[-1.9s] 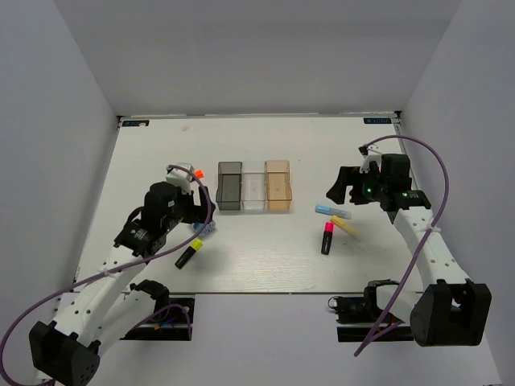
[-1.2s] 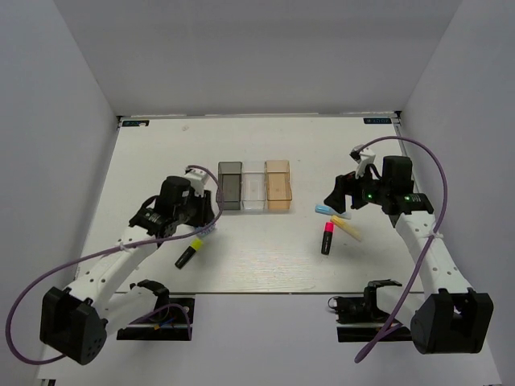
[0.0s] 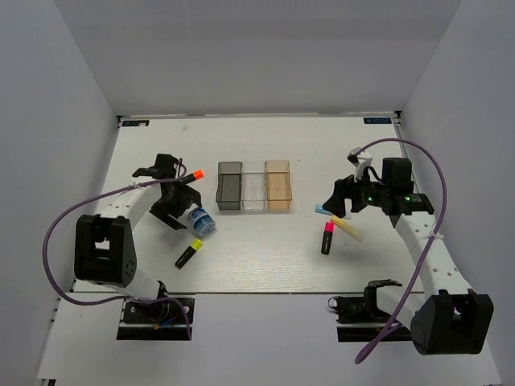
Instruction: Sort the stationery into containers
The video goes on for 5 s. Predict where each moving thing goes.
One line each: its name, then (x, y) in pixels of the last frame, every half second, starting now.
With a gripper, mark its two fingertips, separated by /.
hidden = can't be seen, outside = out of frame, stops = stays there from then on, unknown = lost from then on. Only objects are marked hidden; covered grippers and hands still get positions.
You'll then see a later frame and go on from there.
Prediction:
small blue jar: (201, 221) (204, 222) (204, 225) (204, 229) (204, 229) (204, 227) (204, 230) (205, 231) (209, 205) (225, 174) (230, 174)
robot's left gripper: (185, 227)/(199, 207) (188, 229)/(202, 212) (188, 233)/(202, 215) (185, 232)/(197, 211) (200, 240)/(209, 217) (196, 238)/(204, 215) (195, 240)/(202, 219) (195, 240)/(201, 223) (189, 206)/(203, 191) (218, 161)/(238, 163) (224, 153)/(242, 160)
robot's right gripper: (324, 205)/(341, 195) (323, 206)/(341, 195) (323, 207)/(340, 196) (323, 207)/(339, 196) (323, 207)/(339, 196) (323, 207)/(340, 195) (323, 207)/(340, 195) (323, 207)/(340, 195) (329, 204)/(332, 201) stops

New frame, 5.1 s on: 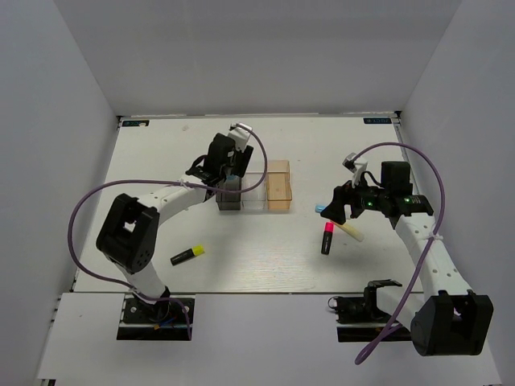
robot's left gripper: (225, 153)/(243, 160) (225, 157)/(243, 163) (222, 162)/(240, 167) (222, 163)/(241, 167) (223, 164)/(241, 167) (223, 164)/(241, 168) (221, 167)/(240, 170) (220, 163)/(241, 166) (183, 150)/(198, 145) (190, 171)/(204, 174) (191, 171)/(204, 178)

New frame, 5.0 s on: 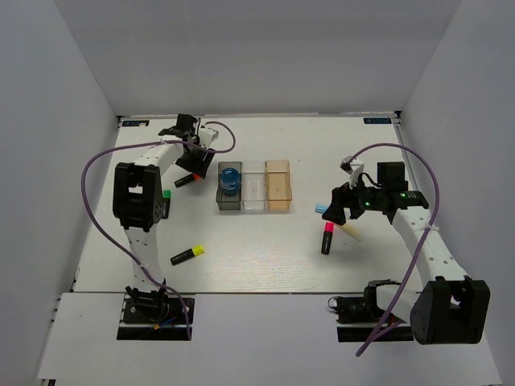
black highlighter with orange cap: (189, 179) (189, 179) (195, 177) (248, 178) (256, 187) (255, 180) (260, 187) stops
black highlighter with pink cap: (327, 238) (327, 238) (327, 238) (327, 238) (327, 238) (327, 238) (327, 238) (328, 238) (331, 237) (331, 237) (313, 221)
robot's left gripper: (191, 171)/(205, 177) (193, 174)/(197, 177) (190, 165)/(196, 166) (251, 165)/(257, 166) (255, 180)/(262, 180) (255, 169)/(261, 169) (249, 169)/(266, 170) (214, 193)/(235, 198) (175, 227)/(199, 232) (171, 232)/(195, 237) (178, 239)/(198, 246)
robot's right gripper: (323, 215)/(337, 205) (322, 216)/(337, 205) (329, 211)/(329, 211) (336, 206)/(336, 206) (336, 206)/(339, 204) (331, 209)/(344, 202) (334, 213)/(334, 213) (328, 238)/(338, 235) (325, 241)/(337, 239) (330, 239)/(337, 238) (312, 226)/(317, 224)

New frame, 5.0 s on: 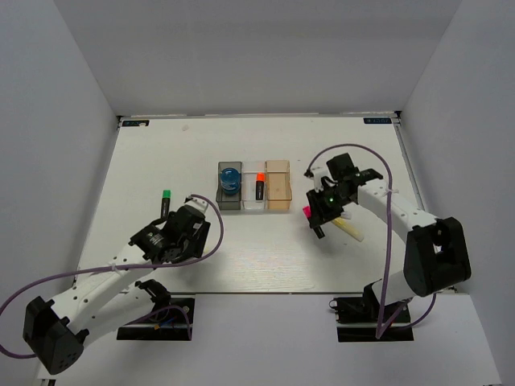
black highlighter with yellow cap: hidden hidden hidden (188, 255) (186, 256) (199, 247) (244, 189) (256, 189) (253, 192) stops
black highlighter with pink cap: (314, 222) (264, 173) (251, 169) (250, 184) stops
robot's left gripper: (178, 239)/(198, 246) (177, 241)/(199, 249) (177, 243)/(197, 252) (178, 247)/(195, 254) (183, 249)/(195, 255) (194, 249)/(200, 252) (246, 179)/(253, 181) (251, 173)/(265, 175) (225, 169)/(234, 170) (161, 203)/(177, 200) (158, 209)/(173, 206)
robot's right gripper: (311, 226)/(317, 223) (257, 173)/(262, 172) (249, 168)/(255, 168) (245, 175)/(259, 174) (260, 178)/(272, 176) (282, 197)/(300, 189) (306, 220)/(315, 213) (310, 220)/(323, 211) (316, 218)/(323, 213) stops

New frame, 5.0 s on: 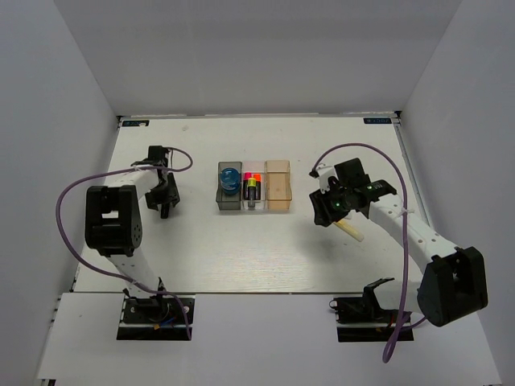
black highlighter with green cap: (166, 204) (196, 193) (226, 185) (255, 185) (261, 188) (258, 191) stops
light blue pen: (333, 211) (333, 211) (333, 211) (333, 211) (333, 211) (333, 211) (333, 211) (333, 212) (334, 212) (339, 198) (354, 179)
robot's left gripper: (157, 209)/(172, 206) (167, 207)/(174, 205) (229, 184)/(236, 184) (254, 175)/(265, 175) (254, 174)/(254, 174) (204, 211)/(204, 211) (175, 228)/(190, 230) stops
robot's right gripper: (316, 222)/(326, 215) (313, 224)/(330, 213) (323, 218)/(324, 218) (318, 221)/(333, 212) (331, 214)/(331, 214) (328, 215)/(334, 207) (322, 205)/(325, 196) (318, 210)/(322, 200) (322, 210)/(323, 206) (315, 184)/(315, 184) (312, 176)/(321, 167)

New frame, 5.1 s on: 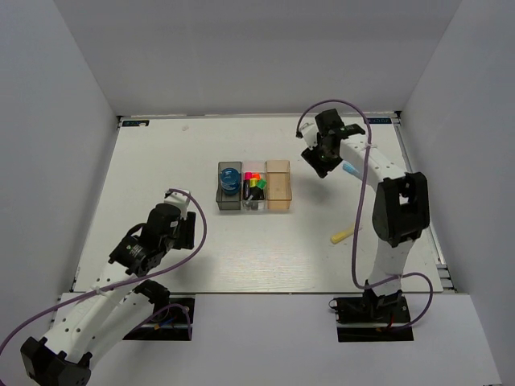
light blue pen: (358, 174) (368, 163) (373, 163) hidden (366, 164) (350, 173) (333, 182) (299, 165) (279, 167) (276, 180) (274, 184)
robot's left gripper: (175, 230)/(193, 233) (176, 231)/(194, 234) (176, 231)/(194, 234) (176, 232)/(194, 235) (176, 232)/(194, 235) (176, 232)/(194, 235) (176, 232)/(194, 235) (176, 232)/(194, 235) (176, 232)/(194, 235) (178, 232)/(196, 235) (200, 235)/(200, 235)
robot's right gripper: (321, 176)/(331, 167) (350, 160)/(361, 153) (362, 160)/(374, 154) (371, 165)/(381, 161) (366, 172)/(370, 171) (350, 181)/(354, 180) (333, 188)/(336, 188) (303, 172)/(306, 172) (279, 174)/(283, 173) (275, 182)/(284, 179) (292, 188)/(292, 188)

